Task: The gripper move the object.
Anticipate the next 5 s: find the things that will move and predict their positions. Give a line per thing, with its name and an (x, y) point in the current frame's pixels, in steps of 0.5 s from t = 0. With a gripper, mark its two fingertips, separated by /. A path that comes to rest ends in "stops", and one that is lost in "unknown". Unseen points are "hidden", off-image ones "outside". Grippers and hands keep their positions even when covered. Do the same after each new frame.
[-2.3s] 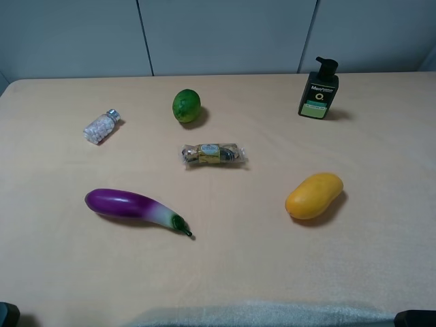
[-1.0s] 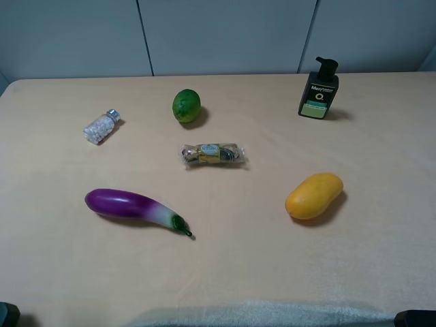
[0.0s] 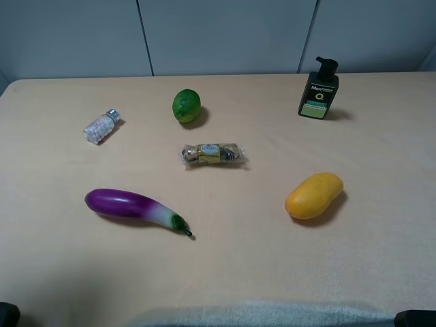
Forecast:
black robot gripper: outside outside (2, 89)/(45, 104) (40, 102)/(77, 115) (78, 114)/(110, 126) (82, 118)/(112, 129) (85, 122)/(114, 133) (88, 124)/(116, 135) (91, 125)/(116, 135) (93, 124)/(113, 134) (94, 124)/(111, 135)

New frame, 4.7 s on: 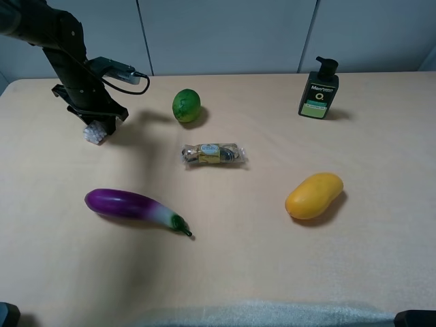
small clear bottle of pills: (101, 127) (100, 127) (91, 110) (81, 92) (78, 109) (58, 142) (42, 170) (42, 179) (59, 193) (74, 191) (77, 188)
black robot gripper: (94, 123)/(111, 134) (93, 123)/(110, 134) (84, 107)/(103, 119) (74, 88)/(96, 99) (71, 106)/(95, 118) (51, 139)/(77, 149) (34, 166)/(61, 175) (33, 175)/(61, 184) (50, 189)/(75, 196) (66, 188)/(89, 194) (68, 185)/(92, 191)

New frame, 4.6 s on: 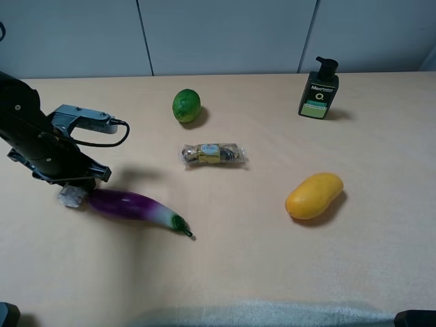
black robot gripper: (69, 185)/(91, 191) (68, 185)/(92, 191) (67, 184)/(92, 191) (64, 184)/(94, 191) (63, 183)/(95, 190) (58, 163)/(91, 169) (32, 125)/(70, 128) (0, 100)/(40, 100) outside outside outside

